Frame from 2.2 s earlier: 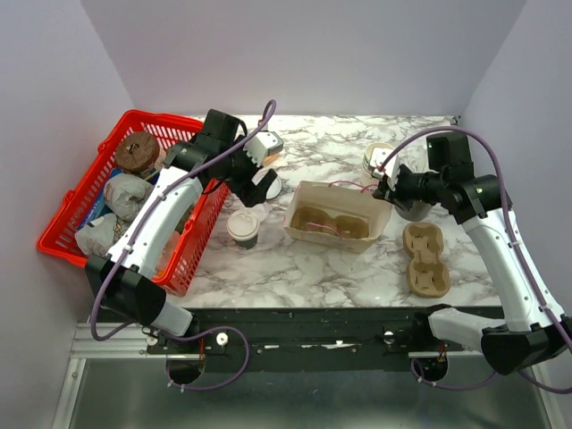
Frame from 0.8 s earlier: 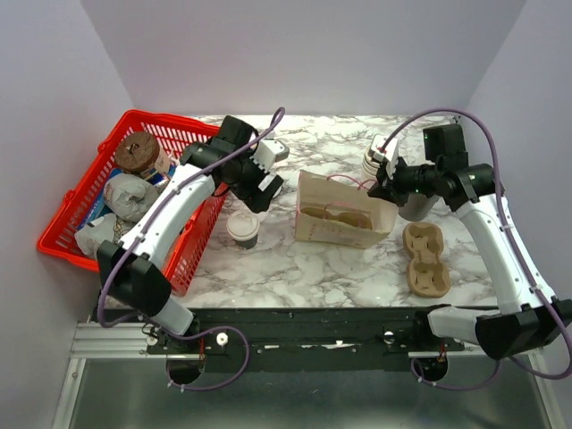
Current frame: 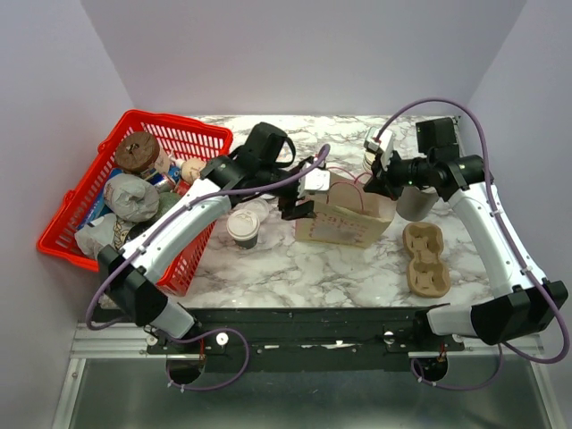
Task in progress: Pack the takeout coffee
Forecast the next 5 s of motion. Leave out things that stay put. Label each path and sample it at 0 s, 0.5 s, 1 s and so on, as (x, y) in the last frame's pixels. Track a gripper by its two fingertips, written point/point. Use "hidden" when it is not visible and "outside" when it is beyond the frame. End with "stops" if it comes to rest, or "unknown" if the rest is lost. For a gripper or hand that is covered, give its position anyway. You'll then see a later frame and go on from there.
paper bag with pink handles: (345, 212) (348, 204) (348, 179) (349, 182) (360, 201) (367, 210) (370, 206) (371, 211) (359, 241) stops
robot's left gripper: (319, 190)/(317, 217) (337, 187)/(337, 187) (343, 160)/(343, 160) (340, 156)/(340, 156) (317, 126)/(325, 161) (322, 170)/(322, 205) (356, 208)/(356, 208) (355, 180)/(355, 180) (339, 186)/(335, 219) (260, 164)/(276, 194) (230, 196)/(254, 215)
robot's right gripper: (365, 188)/(365, 188) (366, 168)/(366, 168) (380, 134)/(380, 134) (378, 139)/(378, 139) (366, 185)/(382, 166) (369, 186)/(384, 162) (375, 179)/(379, 173) (387, 147)/(389, 143) (374, 189)/(390, 161) (378, 181)/(398, 153) (374, 172)/(397, 152)

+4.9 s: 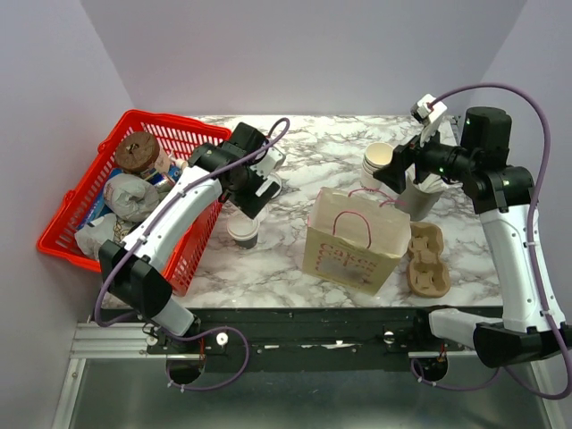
paper bag with pink handles: (356, 240) (356, 240) (356, 240) (356, 240) (356, 240) (356, 240) (356, 240) (356, 240) (356, 233) (344, 221) (335, 201)
black coffee cup with white lid: (243, 229) (243, 229) (243, 229) (243, 229) (243, 229) (243, 230) (247, 232) (264, 203) (279, 162) (287, 153) (292, 149)
robot's left gripper: (232, 194)/(255, 215) (229, 201)/(254, 217) (232, 207)/(257, 222) (233, 214)/(256, 230) (233, 216)/(255, 232) (235, 217)/(254, 233) (238, 220)/(256, 236) (249, 203)/(265, 221) (256, 143)/(274, 165) (258, 127)/(277, 154) (268, 136)/(282, 166)
robot's right gripper: (375, 172)/(397, 151) (374, 171)/(396, 151) (374, 172)/(397, 151) (373, 173)/(395, 152) (373, 172)/(395, 151) (373, 175)/(395, 153) (375, 199)/(390, 176) (380, 211)/(387, 195) (383, 191)/(383, 191) (363, 186)/(363, 186) (358, 167)/(358, 167)

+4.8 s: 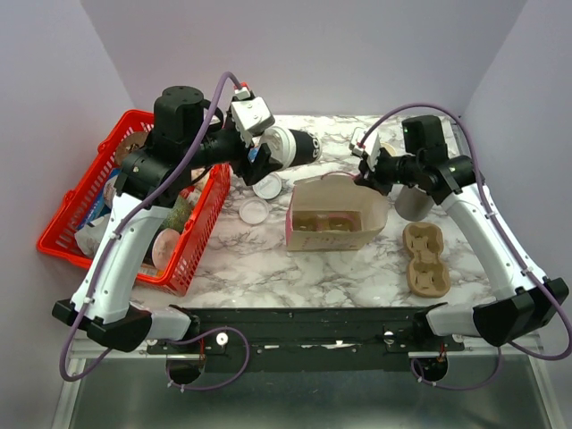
paper bag with pink handles: (336, 214) (335, 188) (333, 200) (329, 203) (332, 206) (333, 206) (333, 207) (331, 209) (329, 212) (327, 213) (324, 214)
black coffee cup with white lid: (291, 147) (295, 157) (312, 191) (318, 204) (323, 206) hidden hidden hidden hidden hidden hidden
brown cardboard cup carrier: (326, 225) (328, 189) (326, 206) (326, 203) (327, 205) (327, 206) (327, 206) (326, 207) (325, 208) stops
robot's left gripper: (267, 133)/(282, 163) (270, 139)/(284, 170) (289, 174)/(292, 208) (306, 184)/(303, 216) (314, 192)/(309, 223) (316, 192)/(311, 221) (314, 194)/(307, 222) (316, 195)/(306, 222) (313, 196)/(303, 222) (304, 195)/(295, 221) (297, 197)/(290, 223)
robot's right gripper: (356, 180)/(356, 180) (356, 160)/(356, 160) (350, 170)/(350, 170) (348, 178)/(348, 178) (348, 183)/(348, 183) (348, 182)/(348, 182) (348, 181)/(348, 181) (349, 179)/(349, 179) (352, 178)/(352, 178) (344, 184)/(344, 184) (343, 184)/(343, 184)

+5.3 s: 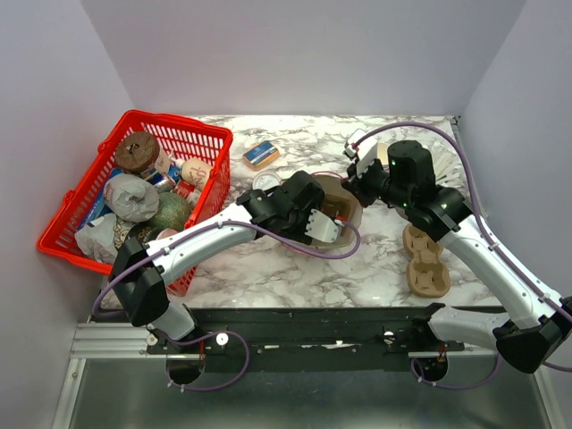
paper bag with pink handles: (323, 214) (320, 217) (318, 220) (316, 220) (318, 217) (319, 211) (320, 206) (320, 203) (321, 204) (320, 203) (320, 198)
robot's left gripper: (297, 197)/(289, 223) (297, 194)/(289, 219) (292, 196)/(284, 221) (294, 194)/(286, 219) (297, 190)/(290, 215) (300, 184)/(295, 208) (301, 183)/(297, 209) (303, 176)/(301, 206) (308, 175)/(308, 207) (315, 176)/(318, 208) (318, 166)/(327, 198)
robot's right gripper: (343, 183)/(343, 183) (339, 190)/(339, 190) (341, 191)/(341, 191) (338, 198)/(338, 198) (342, 196)/(342, 196) (343, 195)/(343, 195) (350, 187)/(350, 187) (354, 182)/(354, 182) (355, 177)/(355, 177) (354, 167)/(354, 167) (350, 160)/(350, 160)

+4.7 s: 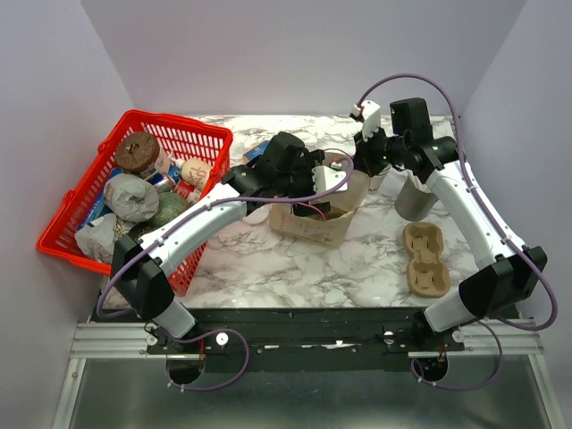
white wrapped straw: hidden hidden (424, 181) (424, 181) (424, 181) (424, 181) (424, 179) (425, 173) (425, 168) (410, 147) (390, 133)
robot's left gripper: (318, 175)/(321, 208) (318, 144)/(333, 176) (302, 104)/(326, 133) (286, 103)/(311, 133) (281, 106)/(306, 135) (282, 107)/(307, 135) (283, 108)/(307, 137) (283, 110)/(307, 138) (283, 111)/(307, 139) (282, 110)/(306, 137) (277, 106)/(302, 134)
robot's right gripper: (352, 164)/(352, 164) (345, 160)/(355, 151) (348, 134)/(369, 115) (407, 158)/(423, 150) (406, 169)/(418, 162) (409, 160)/(420, 154) (412, 160)/(419, 157) (415, 157)/(415, 157) (427, 140)/(427, 140) (426, 111)/(426, 111) (410, 104)/(410, 104)

